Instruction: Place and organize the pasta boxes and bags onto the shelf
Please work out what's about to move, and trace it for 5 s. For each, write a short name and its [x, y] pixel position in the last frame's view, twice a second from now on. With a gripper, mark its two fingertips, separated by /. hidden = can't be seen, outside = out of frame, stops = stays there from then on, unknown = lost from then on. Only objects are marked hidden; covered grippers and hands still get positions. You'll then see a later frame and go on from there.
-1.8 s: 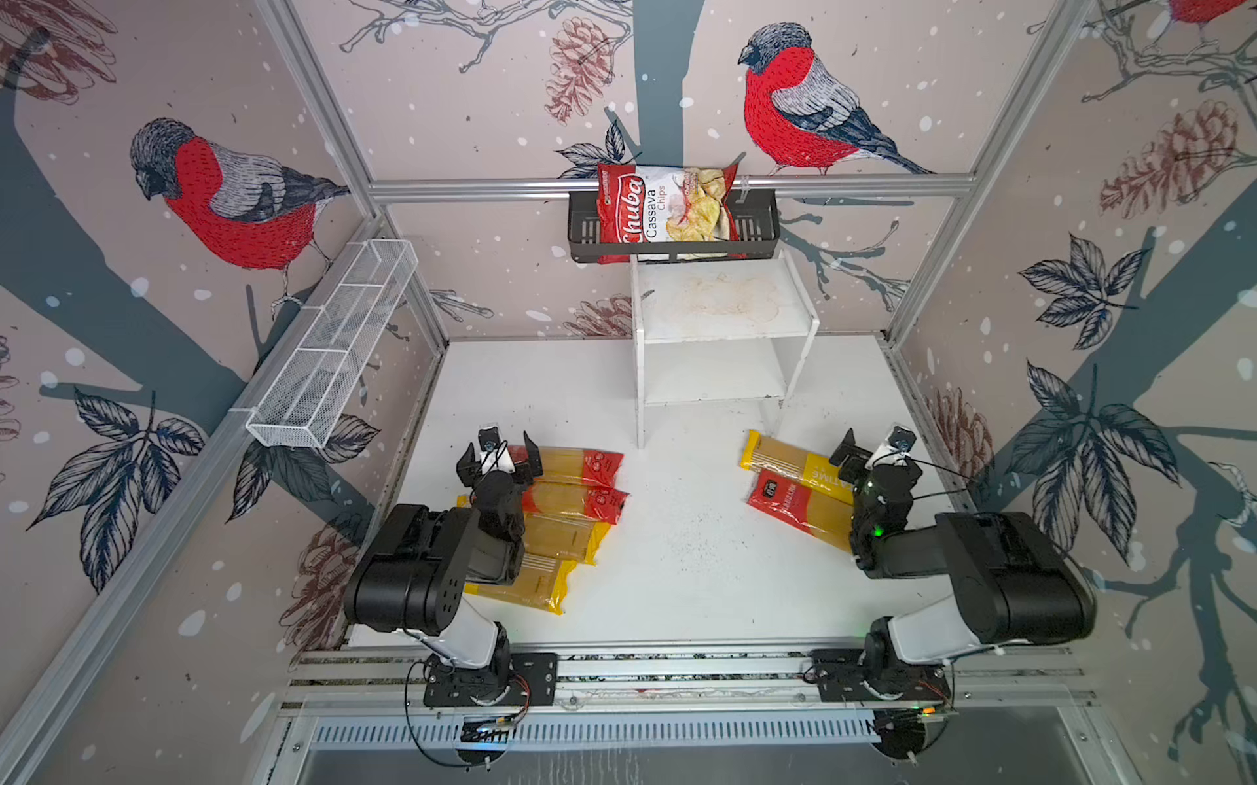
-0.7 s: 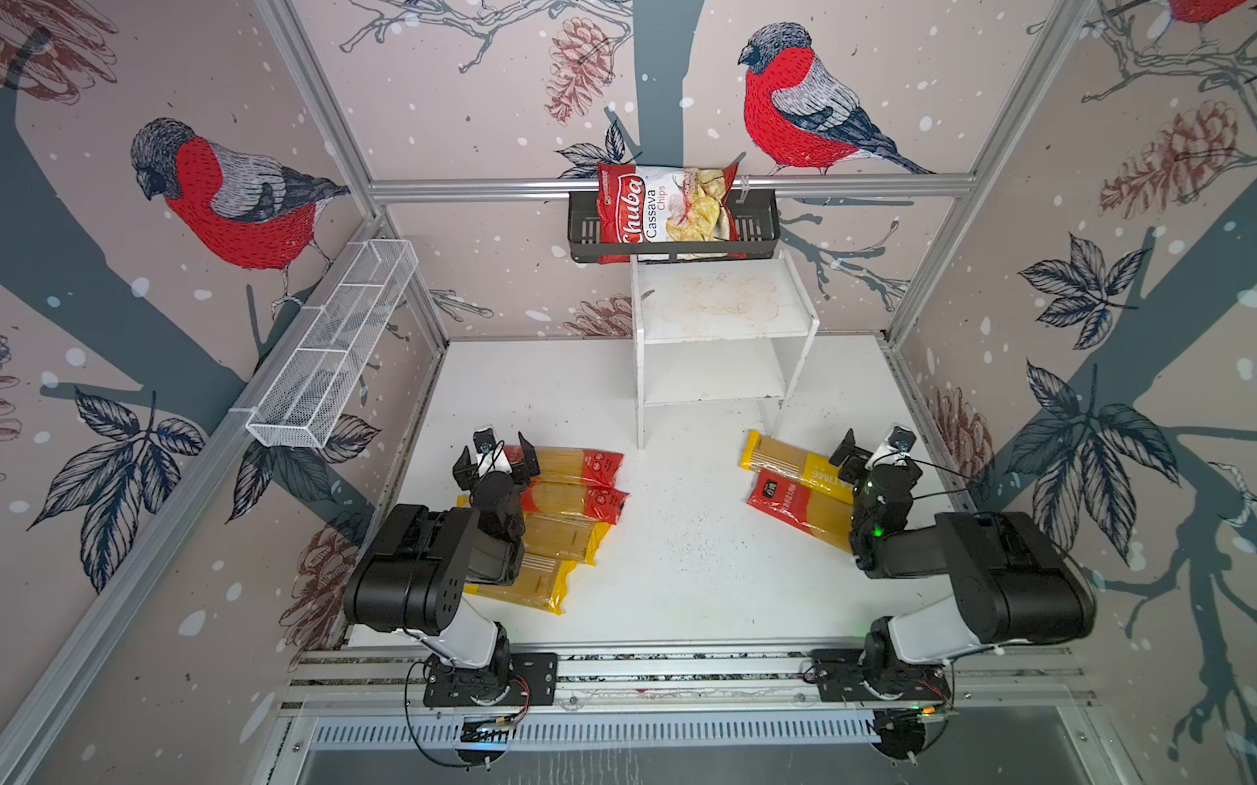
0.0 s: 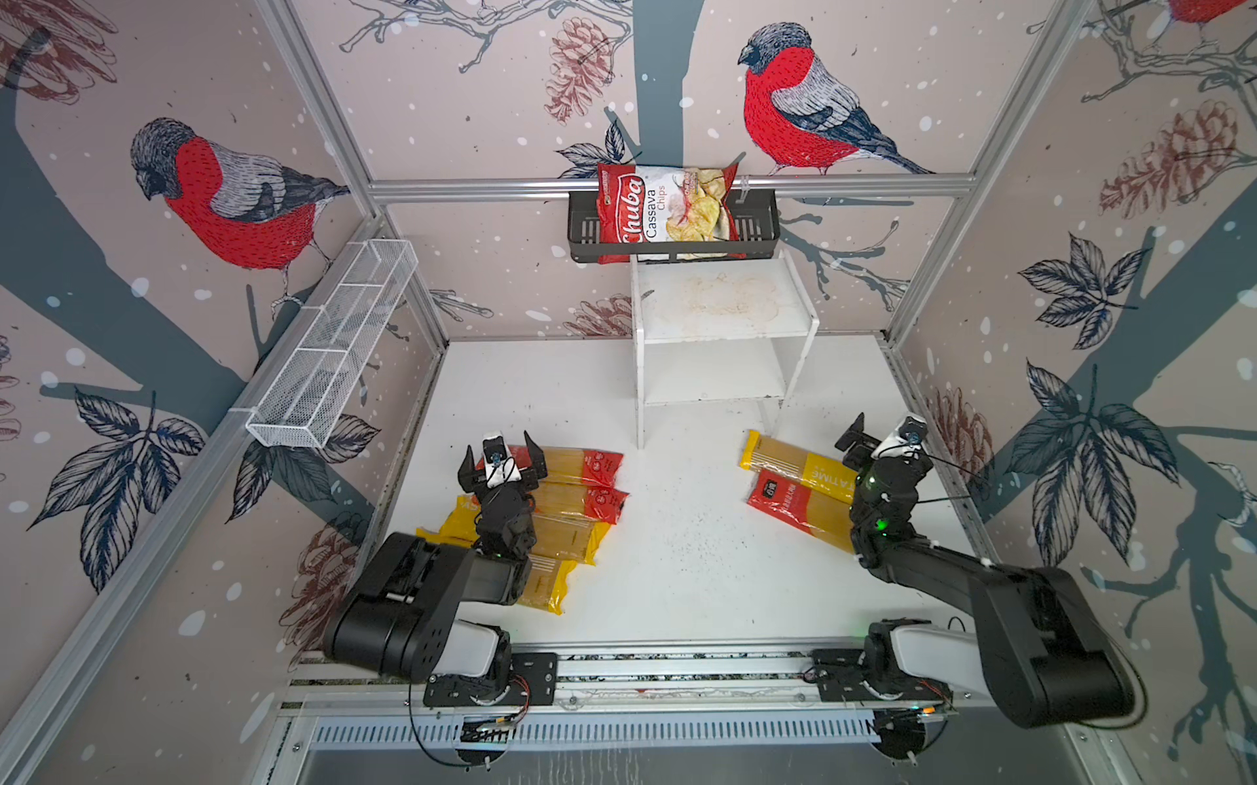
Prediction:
red spaghetti bag: [550, 465] [550, 465] [550, 465] [550, 465] [550, 465] [550, 465] [550, 465] [550, 465] [555, 467] [605, 482] [654, 495]
robot's left gripper: [472, 447]/[523, 434] [456, 419]/[505, 394] [523, 442]/[556, 429] [541, 450]/[576, 438] [545, 451]/[580, 440] [538, 453]/[570, 439] [542, 462]/[573, 448] [541, 453]/[573, 441] [539, 453]/[570, 440] [542, 464]/[577, 451] [573, 488]/[609, 477]
robot's right gripper: [861, 416]/[912, 439] [816, 395]/[848, 414] [682, 472]/[714, 475] [629, 489]/[657, 487] [627, 488]/[650, 490] [631, 486]/[643, 492] [614, 478]/[624, 488] [601, 473]/[607, 478] [607, 473]/[608, 474] [663, 494]/[664, 495] [698, 516]/[708, 519]

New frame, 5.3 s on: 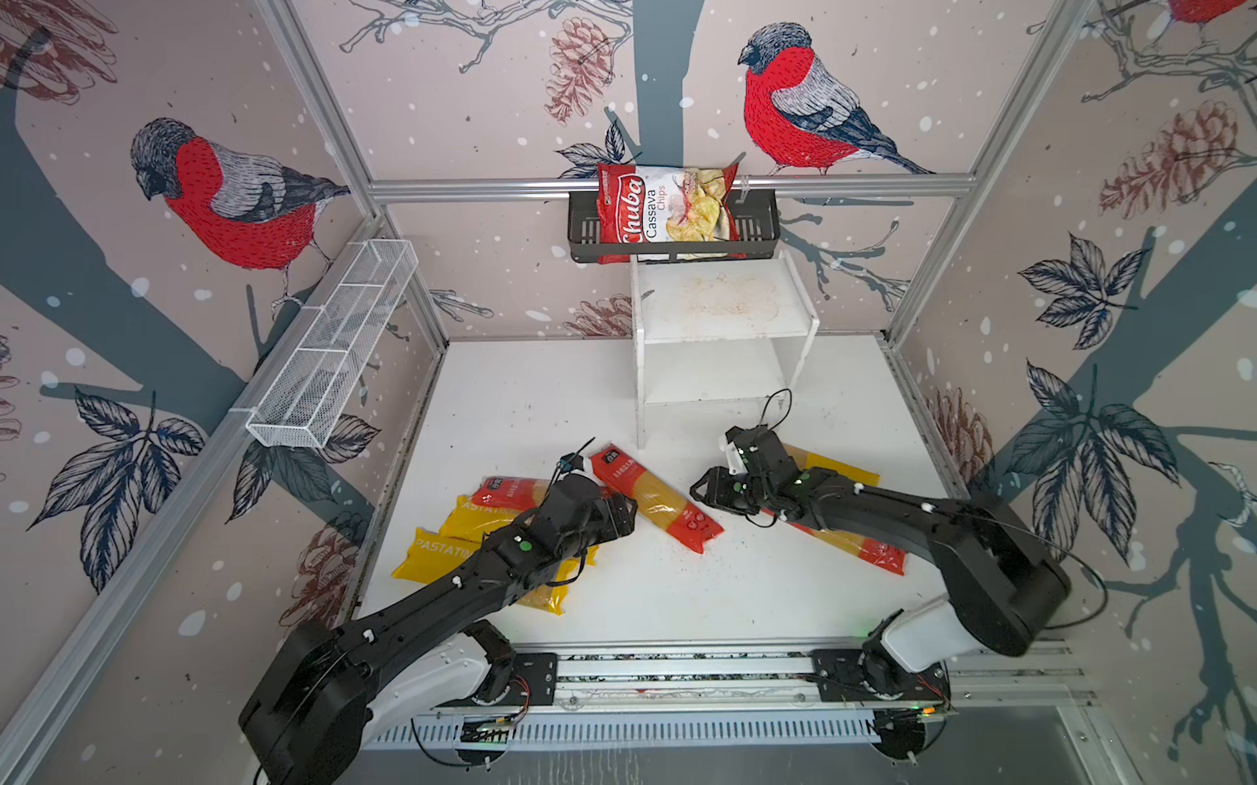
red spaghetti bag: [656, 497] [642, 508] [641, 512] [640, 515] [638, 518] [642, 506] [626, 451] [632, 426] [642, 414] [649, 410] [652, 392]
robot's left gripper: [600, 515]/[635, 504] [594, 510]/[627, 497] [603, 510]/[629, 502] [612, 519]/[627, 513] [602, 498]/[618, 491] [570, 469]/[597, 455] [571, 424]/[592, 416] [610, 403]/[626, 402] [622, 391]/[638, 391] [641, 384]/[650, 385] [649, 373]/[653, 373]
robot's right gripper: [691, 491]/[706, 496] [650, 527]/[661, 529] [663, 505]/[678, 512] [641, 507]/[650, 511] [640, 516]/[642, 517] [641, 503]/[643, 503] [632, 454]/[633, 453] [638, 426]/[639, 425] [646, 418]/[647, 417] [655, 416]/[655, 416] [661, 409]/[663, 408]

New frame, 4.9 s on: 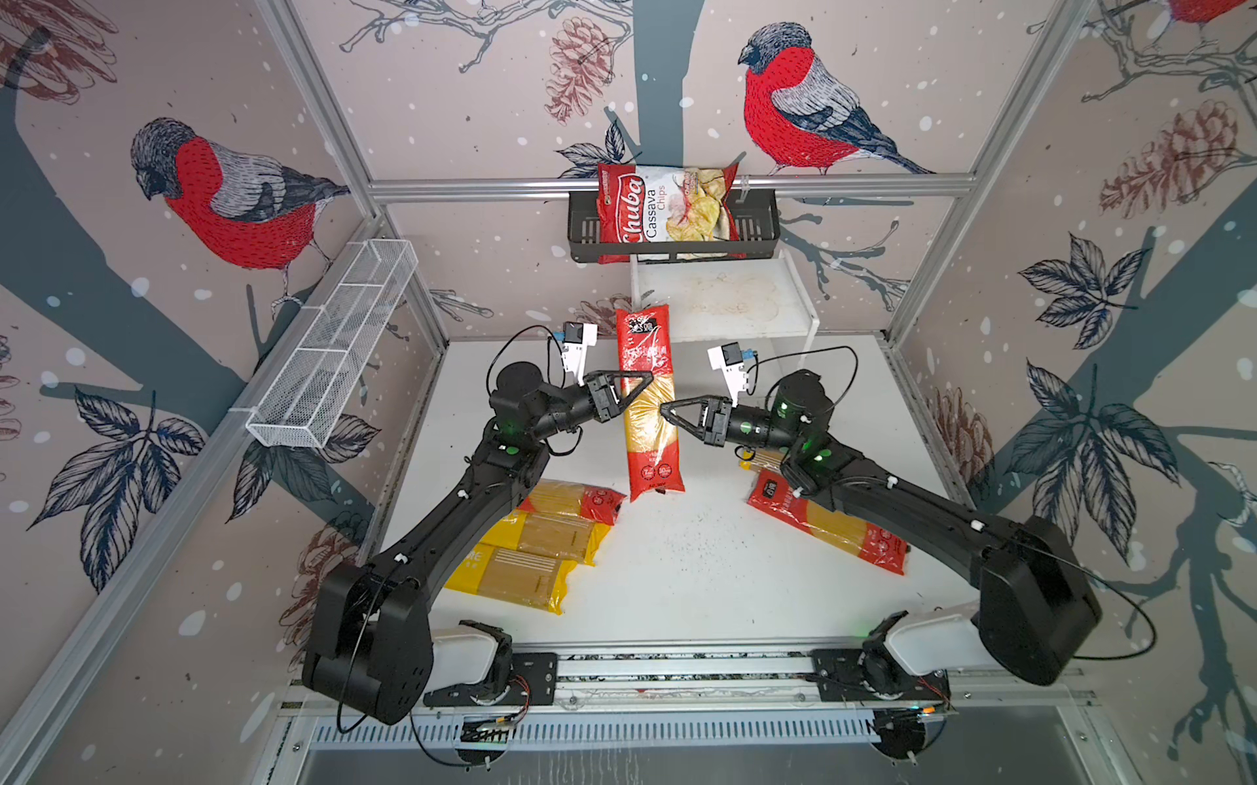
red spaghetti bag: [650, 400] [658, 361] [673, 343] [688, 325] [685, 317] [668, 314] stops
robot's left gripper: [648, 376]/[652, 376] [655, 333]/[658, 331] [664, 317]/[667, 312] [654, 318]/[668, 304] [604, 334]/[627, 325] [601, 356]/[624, 347] [601, 365]/[624, 356] [600, 372]/[623, 364] [591, 397]/[615, 389] [578, 432]/[603, 424] [576, 481]/[603, 472]
robot's right gripper: [660, 410]/[661, 409] [680, 417]/[688, 418] [674, 412]/[677, 414] [688, 382]/[688, 385] [678, 362]/[678, 367] [666, 358]/[667, 363] [665, 355]/[668, 365] [669, 354]/[672, 364] [683, 364]/[687, 379] [697, 421]/[706, 435] [652, 491]/[672, 500]

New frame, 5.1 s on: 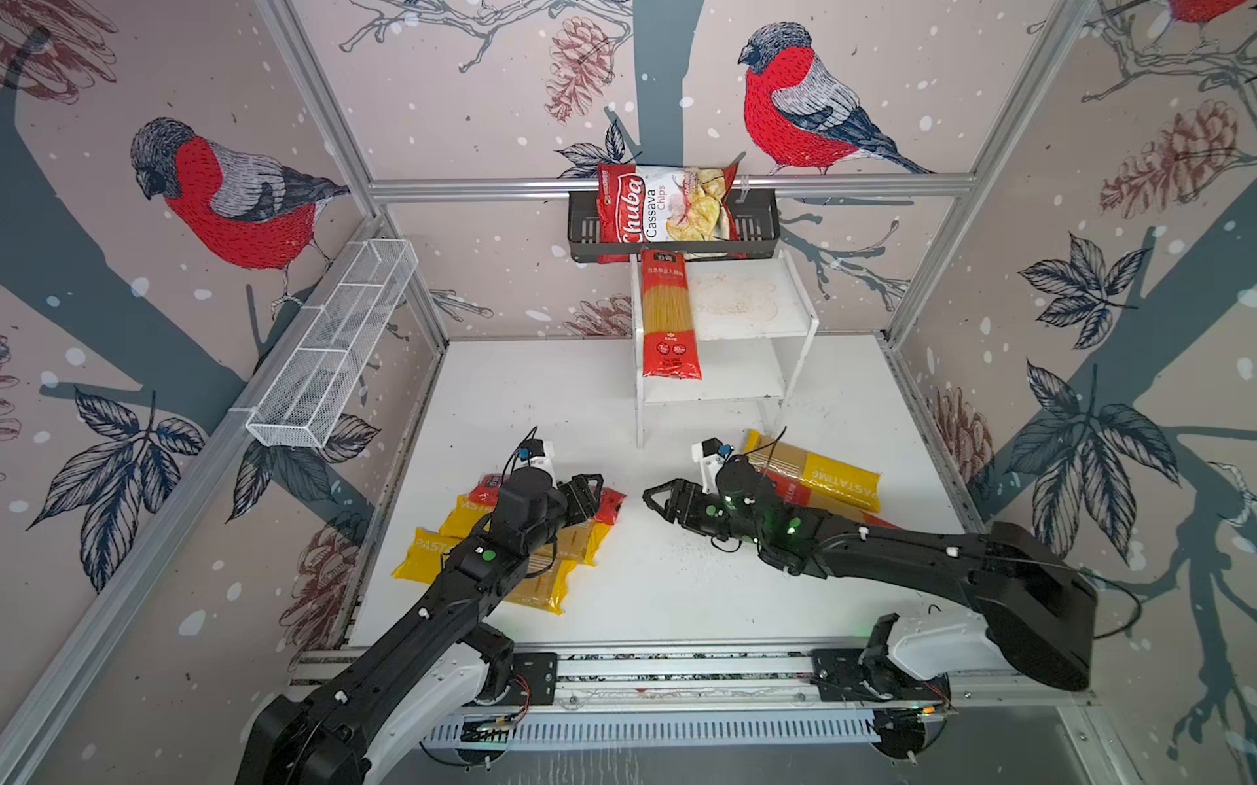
red spaghetti bag: [550, 498] [549, 498] [565, 499] [594, 500] [607, 503] [609, 506] [610, 505] [606, 509] stops
yellow spaghetti bag: [524, 530] [524, 530] [540, 532] [567, 535] [577, 537] [577, 540] [577, 540] [577, 544] stops
robot's left gripper: [574, 487]/[601, 478] [570, 502]/[596, 493] [570, 496]/[597, 487] [568, 494]/[596, 484] [605, 515]/[634, 507] [593, 512]/[622, 502] [591, 520]/[619, 510] [589, 519]/[617, 508] [579, 517]/[607, 506] [590, 525]/[607, 519] [592, 512]/[602, 508]
robot's right gripper: [645, 494]/[665, 503] [627, 511]/[644, 525] [599, 512]/[609, 528] [626, 522]/[627, 523] [667, 539]/[670, 543] [648, 536]/[658, 542] [683, 502]/[698, 509] [657, 507]/[672, 512] [647, 529]/[660, 535] [630, 532]/[643, 537] [622, 537]/[625, 539]

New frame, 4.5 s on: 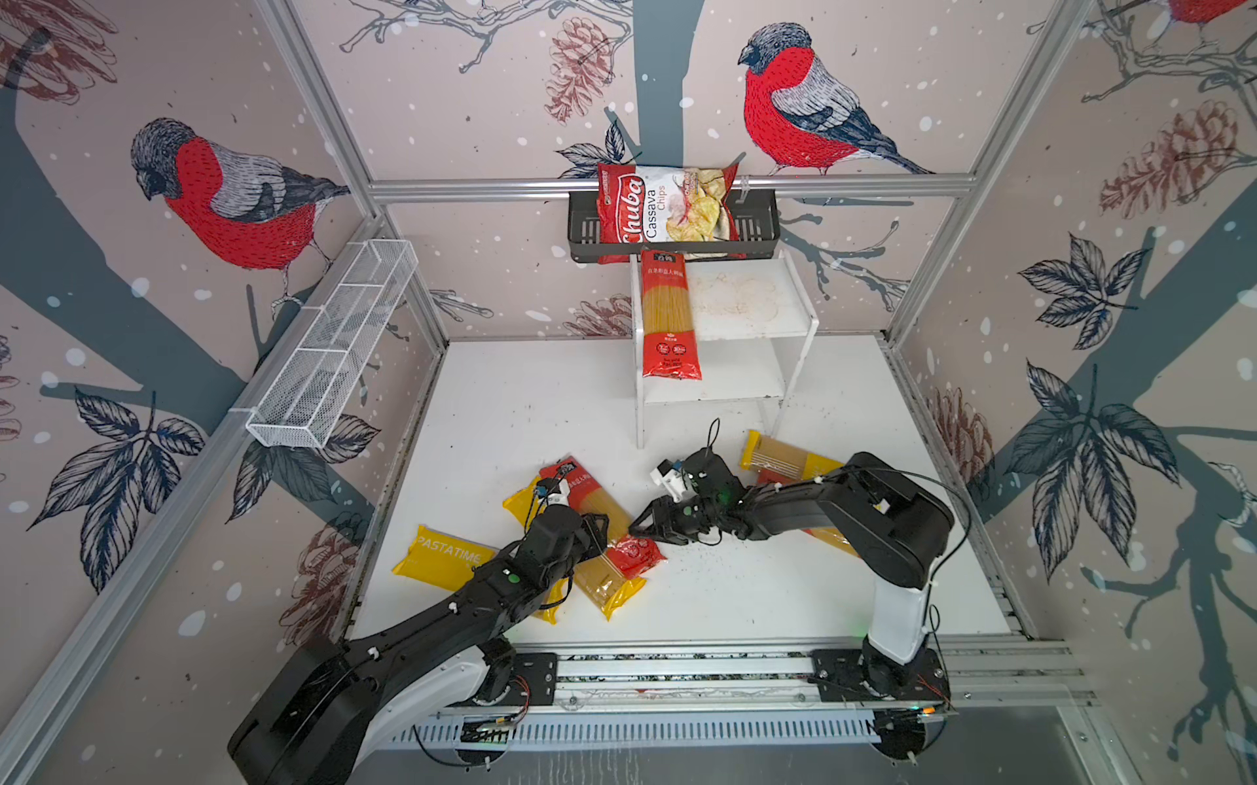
red spaghetti bag: [603, 516] [603, 515] [603, 509] [599, 497] [589, 497] [596, 495] [606, 489] [617, 483] [612, 483] [603, 463] [601, 448]
robot's left gripper: [590, 525]/[607, 519] [592, 512]/[602, 508] [561, 500]/[579, 486] [575, 509]/[591, 488] [581, 482]/[591, 470] [589, 474]/[592, 471] [603, 473]/[606, 470] [605, 461]/[614, 456] [618, 464]/[622, 462] [611, 447]/[614, 447] [603, 421]/[605, 421]
robot's right gripper: [630, 532]/[643, 537] [622, 537]/[625, 539] [624, 527]/[625, 528] [618, 513]/[619, 514] [607, 518]/[608, 519] [611, 523]/[616, 526] [606, 529]/[614, 533] [614, 517]/[616, 518] [618, 530]/[621, 528] [636, 537]/[642, 535] [643, 497]/[640, 501]

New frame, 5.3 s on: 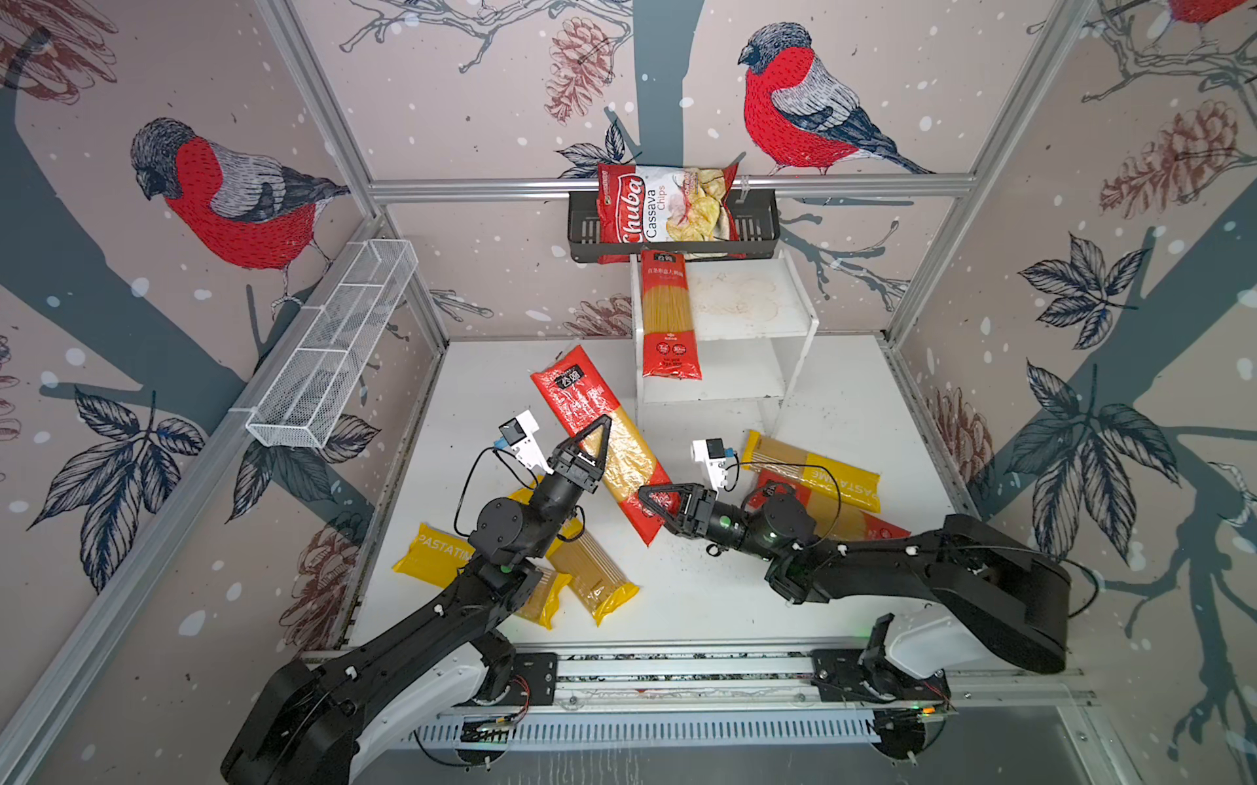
red spaghetti bag: [607, 444] [609, 438] [615, 379] [681, 348] [731, 321] [715, 312] stops
robot's left gripper: [605, 418]/[608, 417] [602, 409]/[609, 409] [602, 396]/[610, 403] [613, 413]/[624, 420] [629, 447]/[644, 449] [632, 450]/[648, 452] [634, 452]/[652, 453] [633, 451]/[650, 453] [642, 474]/[666, 480] [673, 512]/[707, 522] [660, 510]/[696, 520]
robot's right gripper: [639, 493]/[637, 497] [645, 486]/[643, 486] [655, 426]/[653, 427] [726, 366]/[724, 370] [737, 352]/[737, 359] [717, 337]/[715, 357] [724, 356]/[725, 365] [720, 349]/[722, 363] [742, 404]/[750, 420] [780, 493]/[804, 508] [771, 518]/[795, 529]

